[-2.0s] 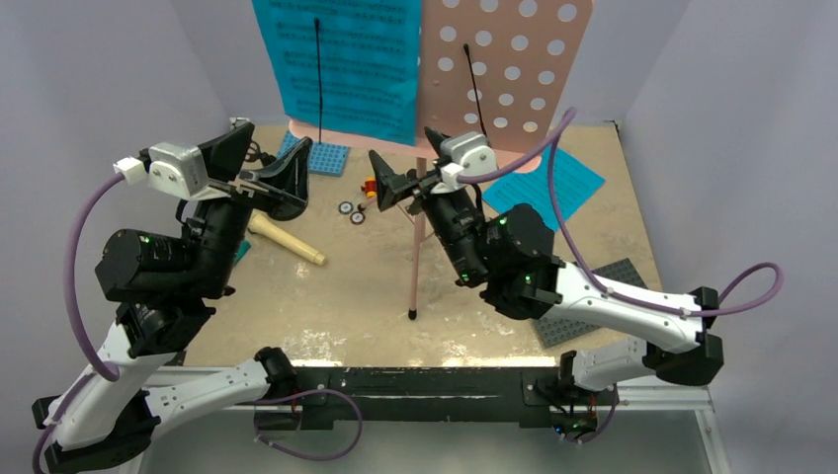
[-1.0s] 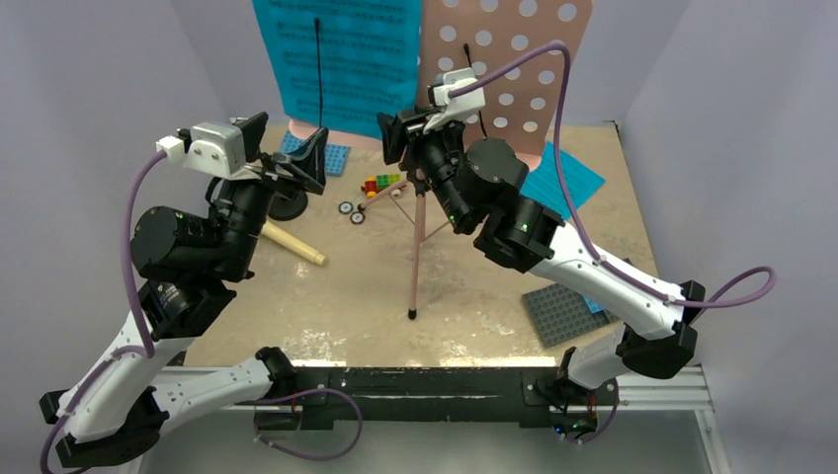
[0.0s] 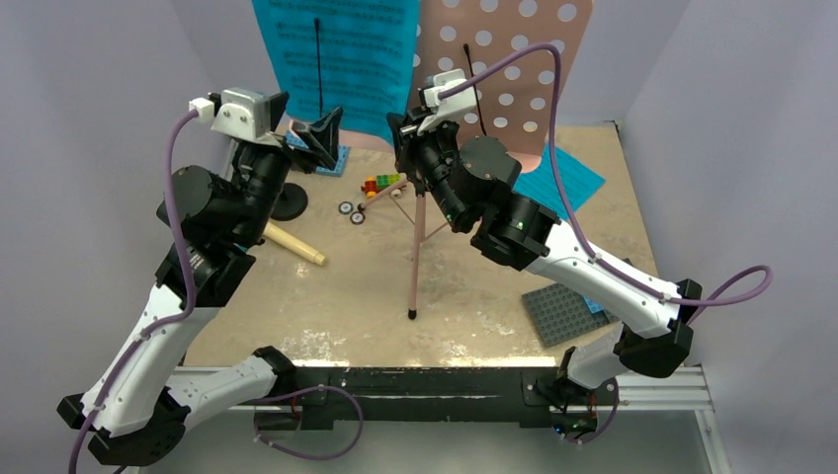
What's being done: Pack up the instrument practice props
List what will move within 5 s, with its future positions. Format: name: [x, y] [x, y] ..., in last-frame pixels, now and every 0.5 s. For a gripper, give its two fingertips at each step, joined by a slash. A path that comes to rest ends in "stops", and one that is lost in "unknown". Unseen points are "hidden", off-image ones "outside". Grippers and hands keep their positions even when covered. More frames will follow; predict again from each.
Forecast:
blue sheet of music: [340, 62] [342, 63] [344, 64] [369, 106] [412, 179] [454, 251] [442, 287] [467, 271] [509, 226] [528, 190] [540, 173]
pink perforated music stand: [424, 105] [424, 105] [424, 105] [420, 104] [412, 103] [403, 101] stops
robot's left gripper: [288, 91]/[338, 104] [306, 82]/[339, 92] [324, 85]/[326, 86] [323, 91]/[323, 91] [315, 95]/[315, 95] [301, 98]/[318, 104] [248, 110]/[303, 129] [271, 181]/[313, 194] [283, 205]/[318, 214] [305, 226]/[335, 231] [321, 234]/[350, 237]
robot's right gripper: [391, 112]/[391, 112] [389, 114]/[389, 114] [387, 116]/[387, 116] [391, 116]/[391, 116] [427, 107]/[427, 107] [501, 168]/[502, 168] [498, 241]/[498, 241] [508, 249]/[508, 249] [533, 202]/[533, 202] [562, 166]/[562, 166] [553, 192]/[553, 192]

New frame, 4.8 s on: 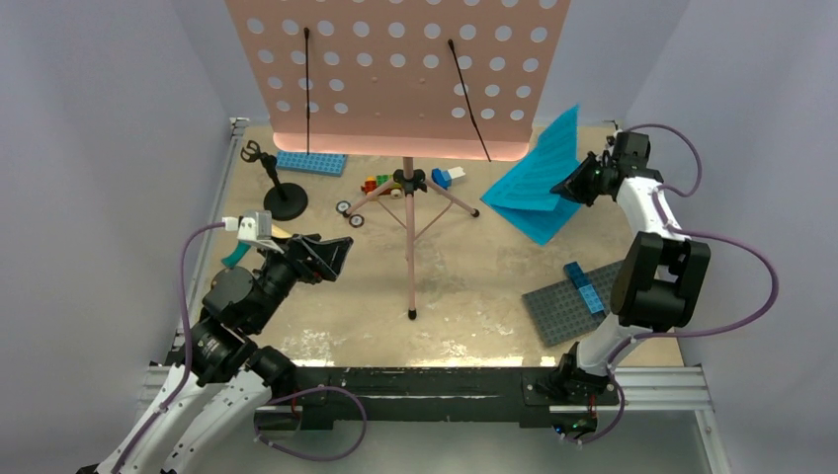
blue sheet of music: [541, 170] [538, 179] [536, 186] stops
robot's left gripper: [320, 234]/[350, 237] [323, 238]/[353, 240] [325, 238]/[355, 240] [322, 243]/[353, 244] [330, 249]/[360, 252] [355, 211]/[383, 231] [370, 138]/[403, 159] [385, 126]/[416, 144] [395, 120]/[415, 132] [403, 120]/[411, 125] [400, 126]/[408, 130]
robot's right gripper: [553, 191]/[553, 191] [551, 208]/[551, 208] [552, 210]/[564, 221] [564, 186]/[579, 199] [505, 200]/[523, 200] [468, 255]/[484, 248] [474, 259]/[489, 251] [471, 263]/[486, 255] [472, 264]/[486, 256] [472, 264]/[486, 256] [461, 252]/[479, 242]

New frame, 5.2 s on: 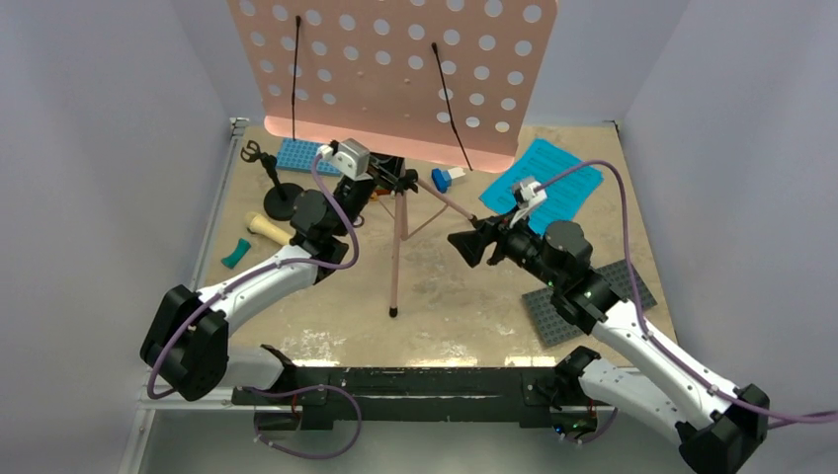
pink perforated music stand: [394, 101] [390, 104] [388, 108] [386, 111] [385, 110] [379, 109] [379, 109] [385, 111] [386, 113] stops
robot's left gripper: [402, 130]/[410, 135] [401, 135]/[408, 140] [400, 140]/[407, 145] [400, 144]/[407, 149] [399, 144]/[406, 149] [394, 143]/[402, 148] [395, 143]/[402, 147] [399, 145]/[406, 149] [398, 145]/[406, 150] [400, 150]/[407, 155] [400, 152]/[406, 157]
robot's right gripper: [450, 235]/[472, 222] [429, 212]/[448, 195] [422, 226]/[438, 207] [410, 212]/[423, 197] [406, 197]/[408, 194] [401, 194]/[402, 193] [401, 196]/[401, 195] [407, 215]/[436, 188] [409, 273]/[438, 252] [422, 210]/[430, 221] [410, 199]/[410, 211]

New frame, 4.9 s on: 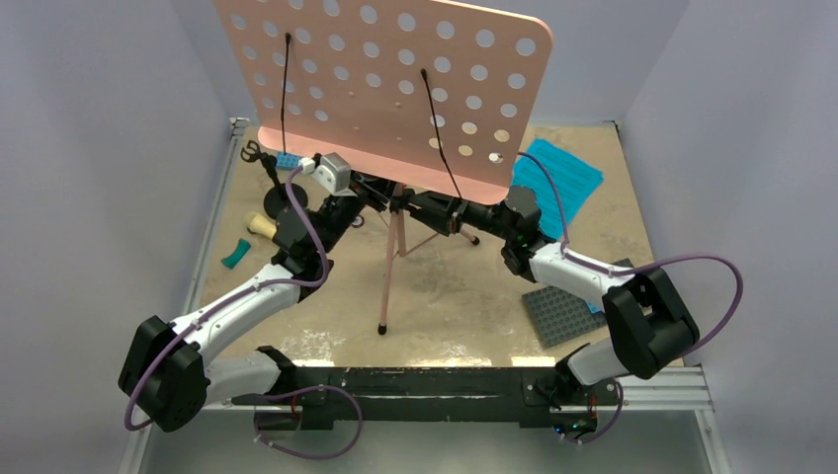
robot's right gripper: [410, 199]/[411, 212] [404, 201]/[405, 207] [403, 204]/[404, 207] [412, 202]/[416, 202] [402, 214]/[411, 218] [398, 209]/[401, 213] [401, 209]/[404, 212] [408, 202]/[408, 209] [407, 209]/[408, 215] stops

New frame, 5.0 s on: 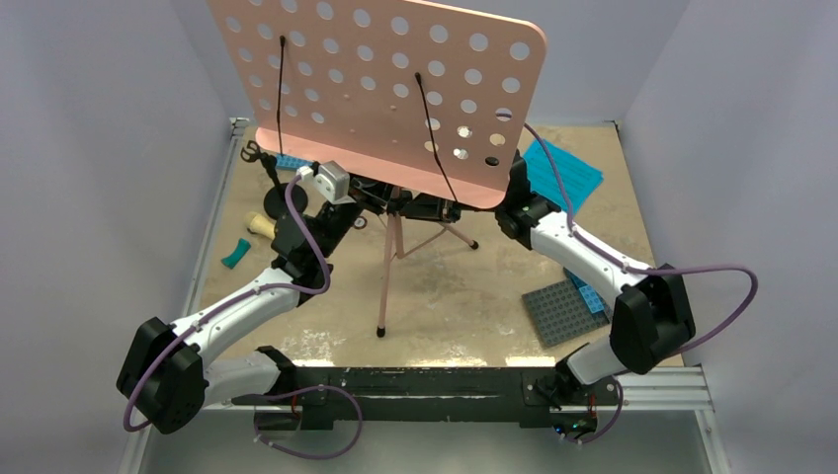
robot's right gripper: [403, 212]/[406, 214] [403, 213]/[413, 210] [405, 208]/[409, 209] [405, 210]/[405, 210] [404, 210]/[405, 209] [403, 206]/[404, 206] [408, 211]/[420, 197] [413, 277]/[439, 245] [427, 268]/[449, 261] [404, 212]/[412, 222] [400, 204]/[403, 212]

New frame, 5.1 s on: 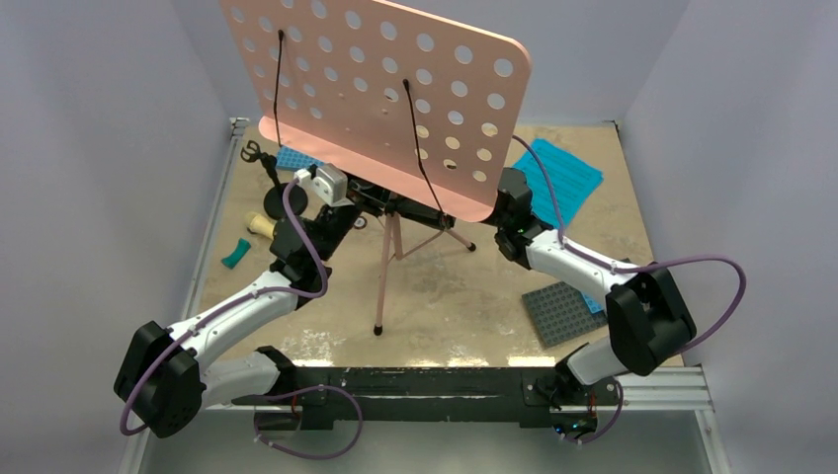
robot's left gripper: [395, 157]/[402, 162] [394, 157]/[402, 162] [397, 159]/[404, 164] [398, 163]/[408, 171] [394, 173]/[410, 186] [387, 164]/[407, 183] [391, 154]/[409, 169] [394, 151]/[408, 163] [393, 145]/[408, 156] stops
robot's right gripper: [399, 205]/[402, 212] [400, 208]/[401, 209] [405, 208]/[406, 207] [416, 224]/[435, 206] [426, 229]/[446, 212] [436, 242]/[456, 226] [443, 253]/[463, 239] [445, 260]/[464, 247] [444, 262]/[462, 249] stops

